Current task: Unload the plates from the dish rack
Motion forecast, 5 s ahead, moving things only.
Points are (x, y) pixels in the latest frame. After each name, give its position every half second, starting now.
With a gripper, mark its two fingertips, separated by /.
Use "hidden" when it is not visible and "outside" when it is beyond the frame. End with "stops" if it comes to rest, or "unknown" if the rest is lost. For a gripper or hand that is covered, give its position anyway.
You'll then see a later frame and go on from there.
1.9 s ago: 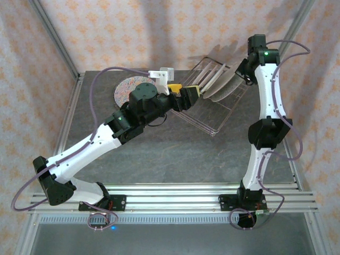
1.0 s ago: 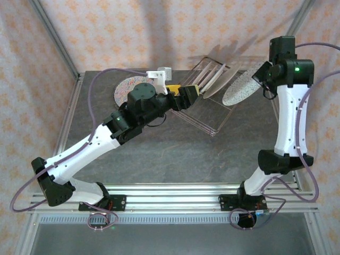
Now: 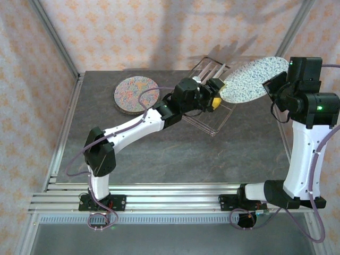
speckled plate: (254, 80) (245, 76) (233, 74) (221, 71) (202, 63) (165, 58) (138, 72) (129, 85) (131, 91) (133, 92) (135, 92)
robot's left gripper: (220, 97)/(224, 85) (224, 91)/(225, 86) (217, 85)/(217, 84) (205, 80)/(205, 79) (187, 74)/(187, 73) (153, 68)/(153, 68) (124, 82)/(124, 81) (122, 96)/(122, 96) (124, 100)/(124, 100) (126, 102)/(127, 101) (128, 100)/(128, 100)
robot's right gripper: (273, 87)/(273, 87) (263, 83)/(263, 83) (256, 86)/(256, 86) (245, 80)/(245, 82) (235, 66)/(239, 76) (205, 68)/(213, 74) (185, 86)/(196, 83) (182, 88)/(193, 82) stops

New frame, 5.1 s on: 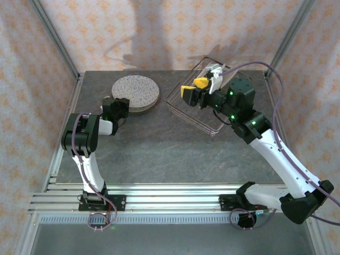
robot's left gripper: (128, 100)/(128, 100) (129, 100)/(129, 100) (128, 100)/(128, 100) (128, 101)/(128, 100) (129, 104)/(130, 98) (128, 106)/(129, 99) (127, 107)/(129, 100) (126, 108)/(129, 101) (126, 110)/(129, 104) (124, 110)/(128, 103) (122, 90)/(129, 80)
robot's right gripper: (182, 88)/(194, 81) (182, 88)/(194, 81) (182, 88)/(194, 81) (182, 88)/(194, 81) (182, 87)/(194, 81) (182, 87)/(194, 82) (182, 87)/(194, 82) (182, 87)/(195, 82) (182, 87)/(195, 82) (184, 85)/(196, 80) (226, 59)/(240, 64)

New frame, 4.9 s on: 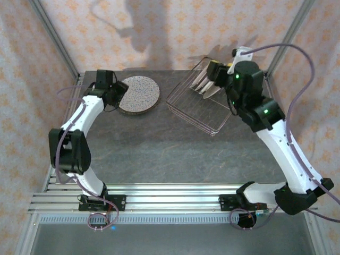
plaid plate: (222, 81) (222, 81) (222, 81) (222, 81) (222, 81) (222, 82) (224, 81) (229, 80) (237, 77) (243, 74) (239, 74)
robot's left gripper: (119, 99)/(125, 89) (150, 77)/(160, 69) (171, 90)/(186, 91) (174, 91)/(191, 95) (172, 89)/(190, 93) (172, 89)/(190, 93) (172, 89)/(190, 94) (172, 89)/(190, 94) (180, 87)/(197, 87) (193, 93)/(203, 82) (208, 97)/(213, 83)
robot's right gripper: (213, 63)/(228, 65) (239, 69)/(250, 77) (232, 72)/(239, 78) (230, 74)/(235, 78) (230, 75)/(233, 77) (234, 76)/(234, 76) (235, 76)/(235, 76) (244, 73)/(245, 73) (254, 73)/(254, 73) (262, 74)/(262, 74) (258, 78)/(258, 78)

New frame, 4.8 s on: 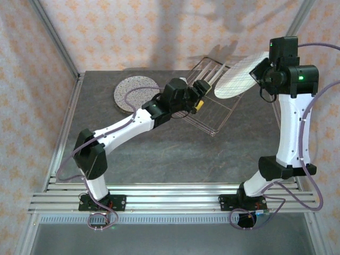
plaid plate: (243, 75) (232, 72) (225, 70) (221, 68) (209, 64) (184, 56) (160, 69) (135, 83) (132, 89) (133, 91) (134, 91)
robot's left gripper: (202, 100)/(209, 87) (211, 91)/(214, 79) (209, 84)/(209, 80) (205, 77)/(205, 76) (199, 76)/(199, 75) (172, 68)/(172, 67) (140, 76)/(139, 76) (123, 95)/(123, 94) (126, 99)/(126, 98) (128, 99)/(128, 98) (129, 98)/(129, 97)
robot's right gripper: (260, 76)/(261, 77) (252, 76)/(252, 76) (243, 75)/(244, 76) (240, 73)/(240, 74) (237, 68)/(242, 79) (225, 63)/(233, 71) (193, 79)/(204, 76) (185, 84)/(197, 77) (184, 85)/(196, 77) stops

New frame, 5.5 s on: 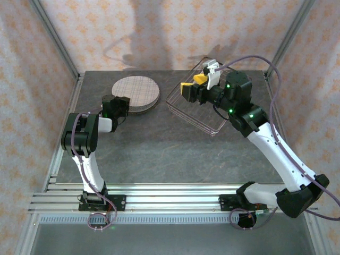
robot's left gripper: (129, 100)/(129, 99) (129, 98)/(129, 96) (129, 102)/(130, 95) (128, 105)/(131, 98) (128, 106)/(131, 99) (128, 108)/(131, 100) (128, 110)/(132, 101) (126, 111)/(131, 102) (126, 111)/(130, 103) (122, 111)/(129, 98) (129, 99)/(138, 86)
robot's right gripper: (182, 85)/(194, 78) (182, 84)/(194, 78) (182, 84)/(194, 78) (182, 84)/(194, 78) (182, 84)/(194, 78) (182, 83)/(195, 77) (183, 83)/(195, 77) (182, 82)/(195, 77) (182, 83)/(195, 77) (198, 73)/(211, 72) (223, 67)/(233, 73)

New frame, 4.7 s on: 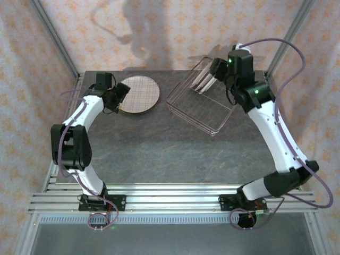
small white plate with orange motif: (212, 79) (212, 79) (212, 79) (212, 79) (212, 79) (212, 79) (213, 80) (213, 82) (214, 82) (216, 80) (219, 79)
robot's left gripper: (120, 106)/(128, 92) (141, 94)/(152, 83) (147, 87)/(160, 84) (148, 88)/(163, 86) (149, 88)/(163, 87) (148, 87)/(163, 86) (148, 87)/(163, 86) (149, 87)/(164, 86) stops
robot's right gripper: (216, 63)/(228, 67) (221, 69)/(231, 75) (217, 70)/(225, 74) (216, 72)/(221, 75) (217, 73)/(220, 75) (218, 73)/(219, 74) (218, 74)/(219, 74) (219, 75)/(220, 75) (220, 73)/(221, 74) (223, 72)/(223, 72) (231, 71)/(232, 71)

